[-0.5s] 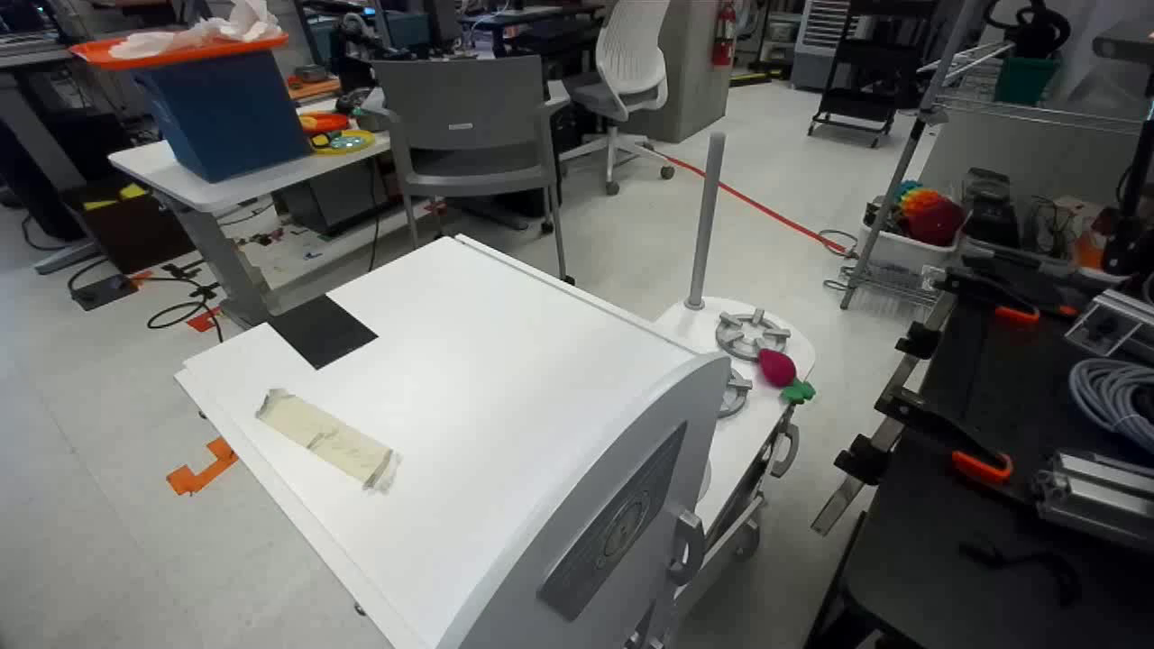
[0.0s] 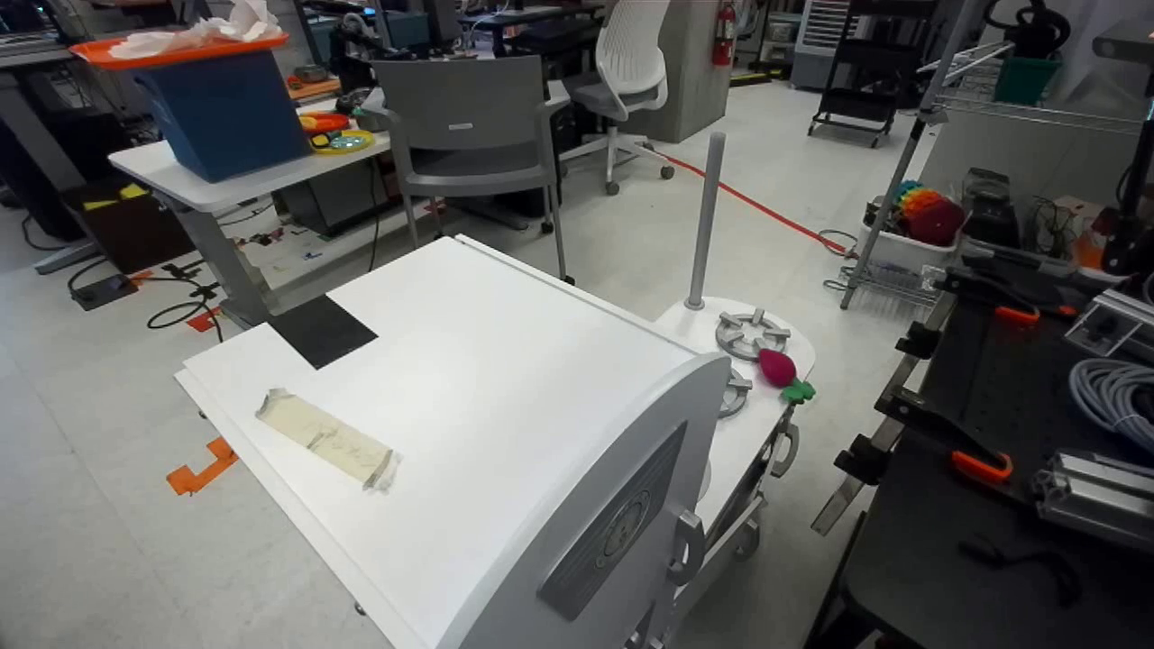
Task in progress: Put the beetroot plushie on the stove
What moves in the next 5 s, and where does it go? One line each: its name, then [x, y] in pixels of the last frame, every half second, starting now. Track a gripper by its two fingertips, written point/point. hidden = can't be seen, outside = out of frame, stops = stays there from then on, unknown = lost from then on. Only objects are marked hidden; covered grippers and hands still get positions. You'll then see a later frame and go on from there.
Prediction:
beetroot plushie: [783, 375] [783, 375] [783, 375] [783, 375] [783, 375] [783, 375] [783, 375] [782, 369] [780, 349] [778, 316] [773, 301]
gripper: outside outside [959, 0]/[905, 34] [832, 121]/[793, 147] [809, 231]/[780, 255] [814, 300]/[785, 326] [805, 335]/[777, 363] [780, 360]/[760, 383] [766, 361]/[760, 367] [765, 307]/[761, 310] [759, 290]/[755, 292]

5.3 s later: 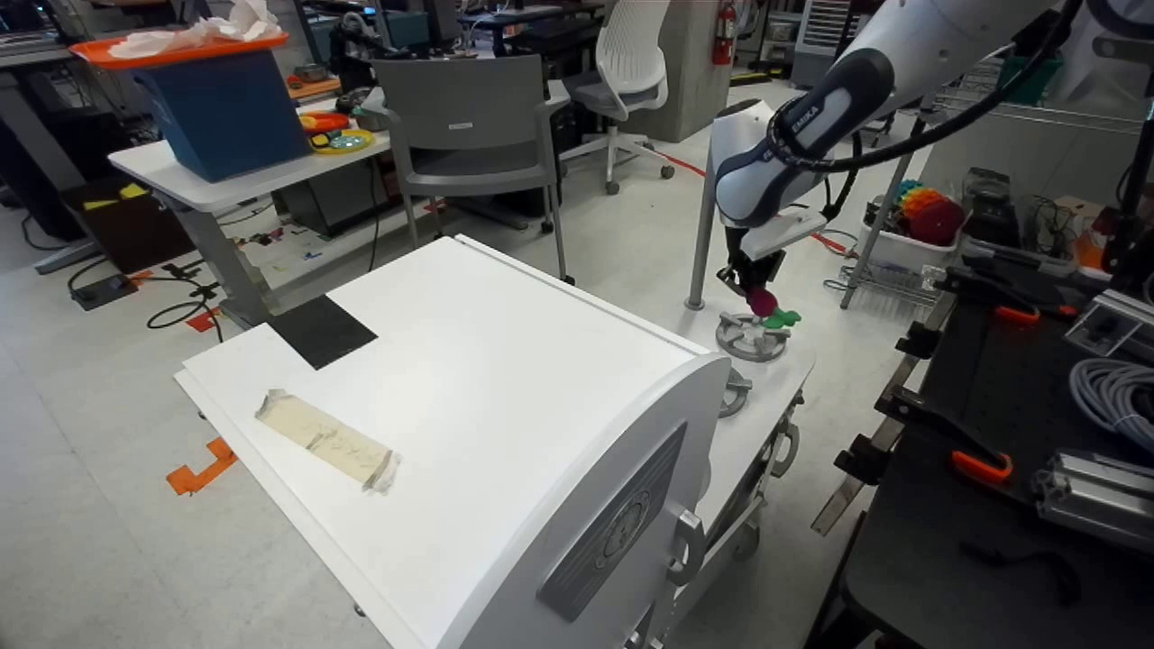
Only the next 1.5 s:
gripper: [759, 301]/[754, 304] [768, 312]/[763, 315] [775, 301]/[752, 316] [771, 296]/[734, 319]

